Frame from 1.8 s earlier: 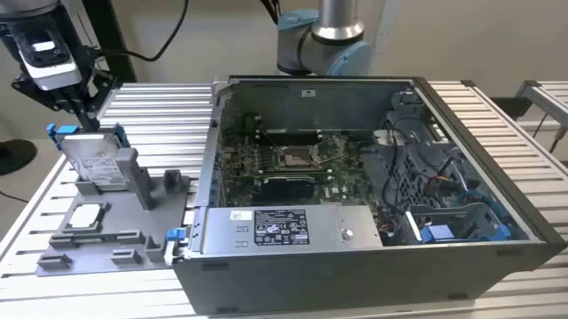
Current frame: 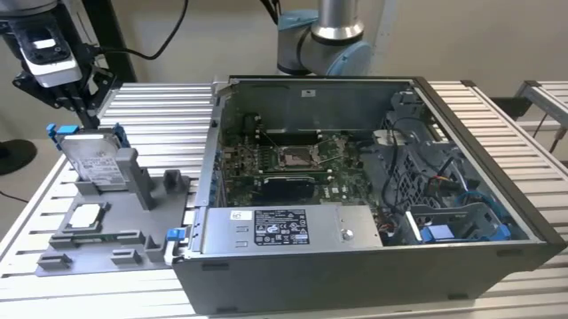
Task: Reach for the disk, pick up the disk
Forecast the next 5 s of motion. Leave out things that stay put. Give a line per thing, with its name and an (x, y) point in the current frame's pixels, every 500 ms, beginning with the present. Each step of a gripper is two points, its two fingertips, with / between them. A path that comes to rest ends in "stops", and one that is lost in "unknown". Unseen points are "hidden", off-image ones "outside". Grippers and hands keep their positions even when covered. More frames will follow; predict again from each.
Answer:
gripper: (95, 127)/(95, 127) (90, 123)/(90, 123) (80, 118)/(80, 118) (69, 116)/(69, 116) (63, 117)/(63, 117) (62, 118)/(62, 118) stops

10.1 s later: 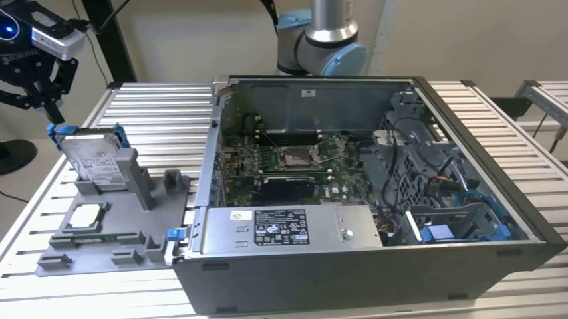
gripper: (57, 121)/(57, 121) (56, 121)/(56, 121) (56, 121)/(56, 121) (56, 122)/(56, 122) (58, 122)/(58, 122) (60, 122)/(60, 122) (60, 122)/(60, 122) (62, 122)/(62, 122) (62, 122)/(62, 122) (62, 123)/(62, 123) (66, 112)/(53, 128)

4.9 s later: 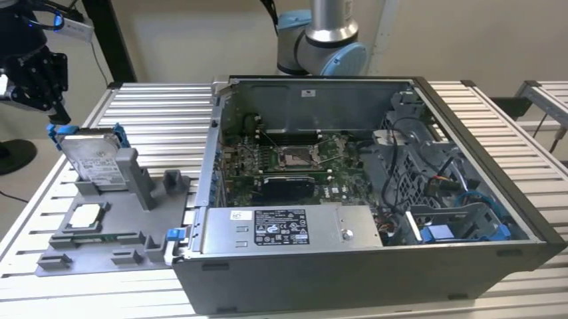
gripper: (62, 123)/(62, 123) (71, 100)/(43, 135) (71, 100)/(43, 135) (71, 100)/(43, 135) (72, 102)/(45, 136) (75, 106)/(50, 141) (77, 111)/(54, 145) (78, 115)/(57, 149) (80, 119)/(61, 154) (82, 123)/(64, 158) (84, 127)/(67, 162)

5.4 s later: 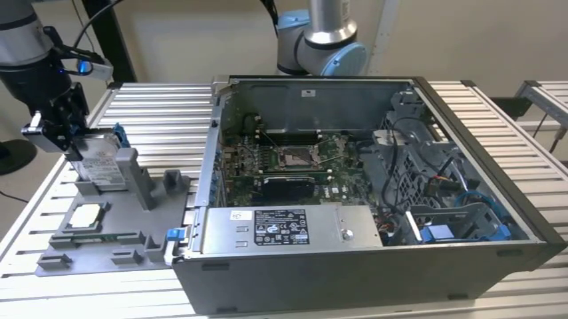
gripper: (86, 130)/(70, 165) (88, 133)/(72, 168) (89, 136)/(75, 171) (90, 137)/(76, 172) (90, 137)/(76, 172) (90, 137)/(76, 172) (86, 159)/(86, 159) stops

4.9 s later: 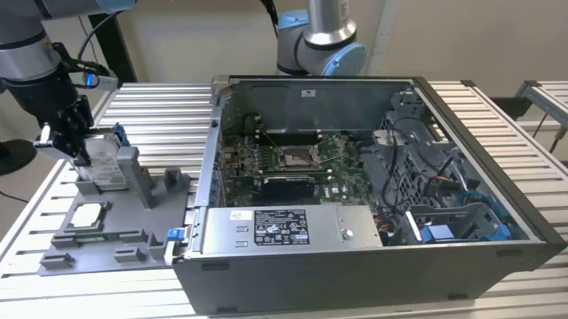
hard disk in blue caddy: (97, 158) (95, 155) (94, 152) (93, 148) (92, 146) (90, 143) (88, 139) (86, 135) (84, 129) (82, 123) (78, 116)
gripper: (87, 159)/(87, 159) (85, 157)/(85, 157) (83, 152)/(83, 152) (80, 149)/(80, 149) (78, 145)/(78, 145) (76, 142)/(76, 142) (74, 137)/(74, 137) (71, 132)/(71, 132) (68, 127)/(68, 127) (64, 121)/(64, 121) (59, 113)/(59, 113)

